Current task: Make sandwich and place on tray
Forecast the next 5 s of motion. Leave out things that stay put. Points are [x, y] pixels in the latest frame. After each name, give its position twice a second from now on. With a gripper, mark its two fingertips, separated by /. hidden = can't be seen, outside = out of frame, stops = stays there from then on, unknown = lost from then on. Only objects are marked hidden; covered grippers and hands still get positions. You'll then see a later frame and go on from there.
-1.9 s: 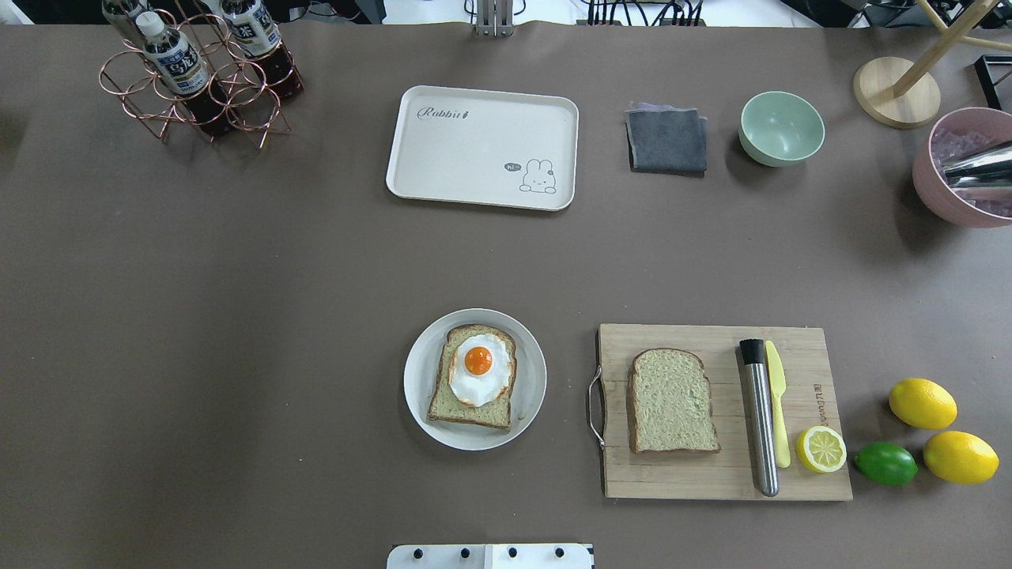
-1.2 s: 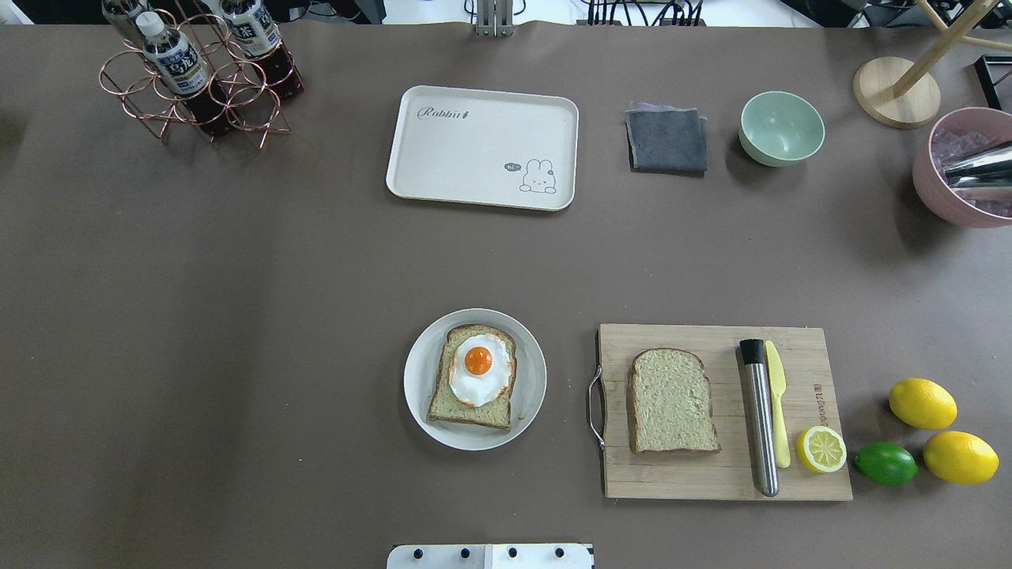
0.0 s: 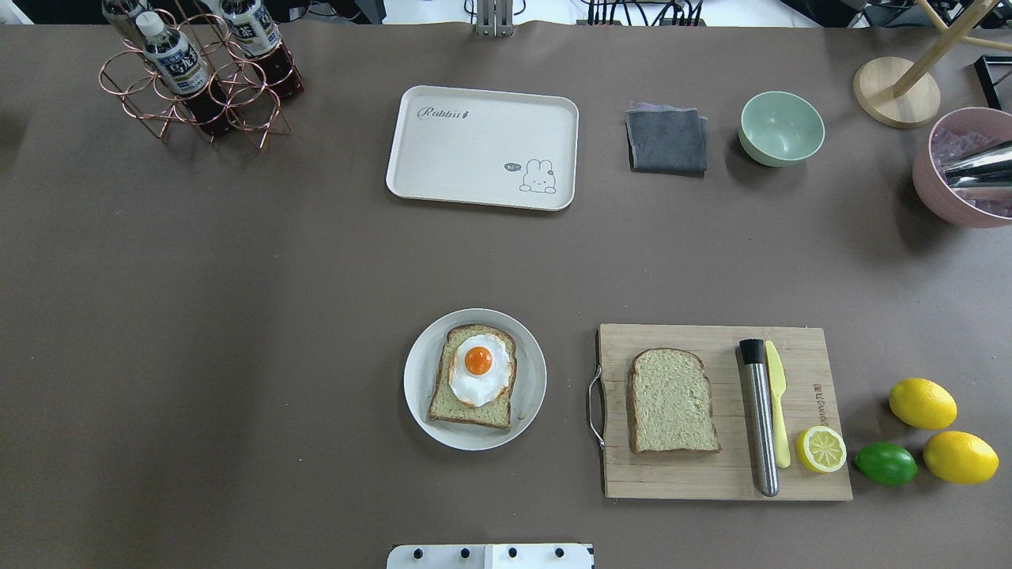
robot's right gripper: outside outside outside outside outside outside outside [936, 268]/[994, 267] [793, 305]/[848, 313] [693, 352]/[747, 361] [674, 376]/[722, 383]

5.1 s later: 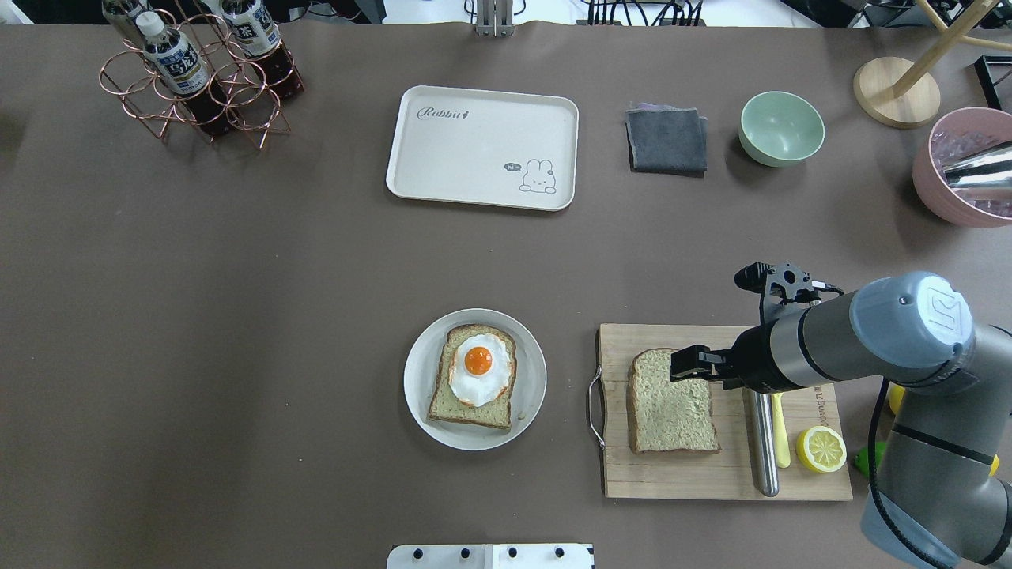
plain bread slice: [674, 401] [674, 401] [674, 401] [674, 401] [671, 399] [634, 375] [567, 356] [537, 362] [488, 372] [471, 371] [471, 368]
robot's right gripper: [675, 377]/[722, 384] [677, 385]/[721, 390] [676, 390]/[717, 394] [680, 391]/[709, 394] [686, 390]/[695, 391] [662, 368]/[669, 369] [601, 350]/[605, 351] [529, 367]/[533, 368] [498, 368]/[502, 369] [498, 364]/[502, 365] [499, 360]/[503, 361]

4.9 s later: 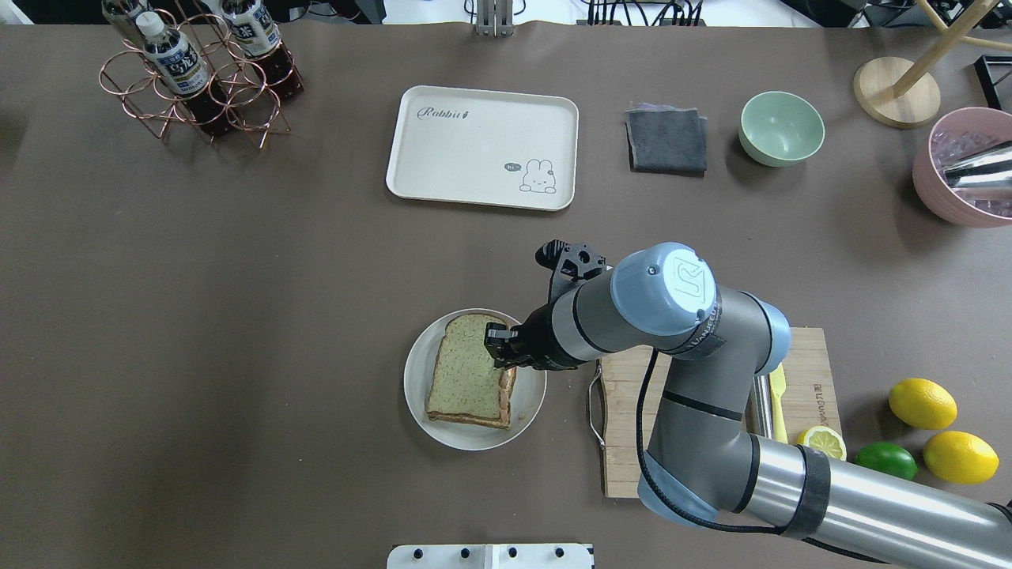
robot's left gripper: outside outside outside outside [14, 254]/[77, 242] [210, 285]/[270, 269] [321, 331]/[376, 318] [373, 340]/[417, 336] [392, 349]/[419, 348] [398, 356]/[419, 355] [404, 367]/[421, 366]
robot's right gripper: [498, 360]/[502, 361] [496, 357]/[505, 359] [484, 338]/[529, 352] [527, 292]/[583, 314] [625, 261]/[679, 280] [755, 260]/[808, 272] [870, 276]/[921, 281] [917, 287]/[968, 290] stops

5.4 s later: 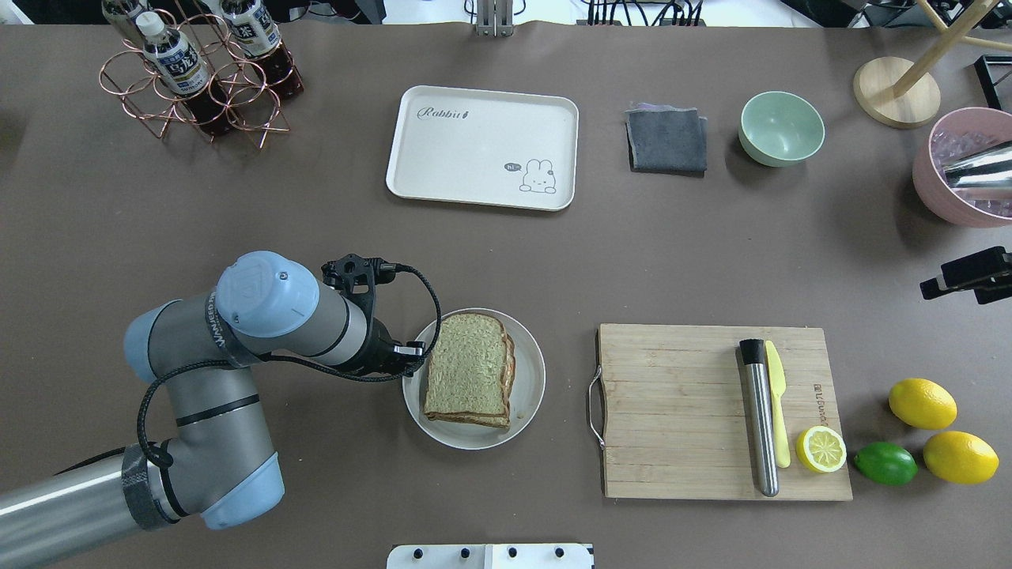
plain bread slice: [468, 365] [469, 362] [474, 363] [476, 361] [471, 227] [467, 161] [469, 136] [470, 128] stops
round white plate: [473, 379] [473, 377] [477, 378] [479, 375] [474, 241] [468, 176] [469, 152] [470, 144] [473, 143] stops
bread slice: [471, 378] [473, 374] [477, 374] [479, 372] [474, 239] [468, 175] [469, 150] [470, 143] [473, 141] stops
robot's left gripper: [400, 371]/[410, 371] [404, 374]/[407, 374] [411, 373]/[413, 373] [406, 328]/[408, 328] [405, 238]/[406, 238] [404, 165]/[405, 165] [408, 139]/[410, 138] [410, 135]/[411, 135] [413, 134]/[414, 134] [419, 136]/[421, 136] [413, 135]/[425, 134]
robot's right gripper: [924, 292]/[974, 296] [929, 294]/[978, 299] [930, 294]/[979, 300] [930, 296]/[979, 301] [937, 297]/[985, 303] [945, 292]/[994, 299] [947, 291]/[996, 298] [948, 289]/[997, 297] [946, 290]/[995, 297] stops

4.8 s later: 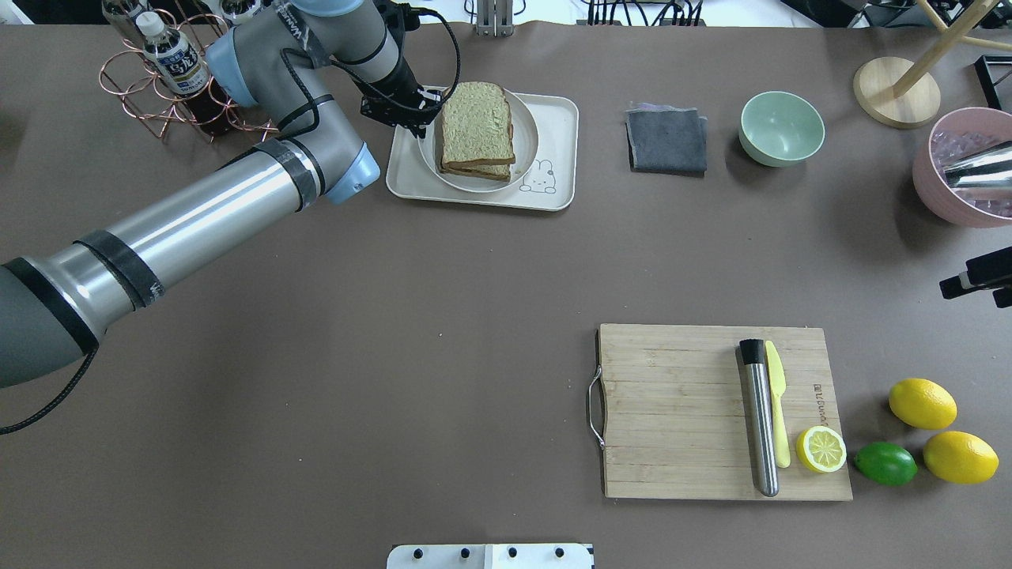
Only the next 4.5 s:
robot's left gripper: [418, 135]/[420, 135] [403, 133]/[435, 131] [359, 139]/[399, 137] [220, 191]/[268, 193] [15, 224]/[75, 235] outside outside outside outside outside
robot's right gripper: [941, 291]/[991, 298] [938, 290]/[987, 297] [938, 287]/[988, 295] [946, 290]/[996, 296] [986, 300]/outside outside outside outside outside outside

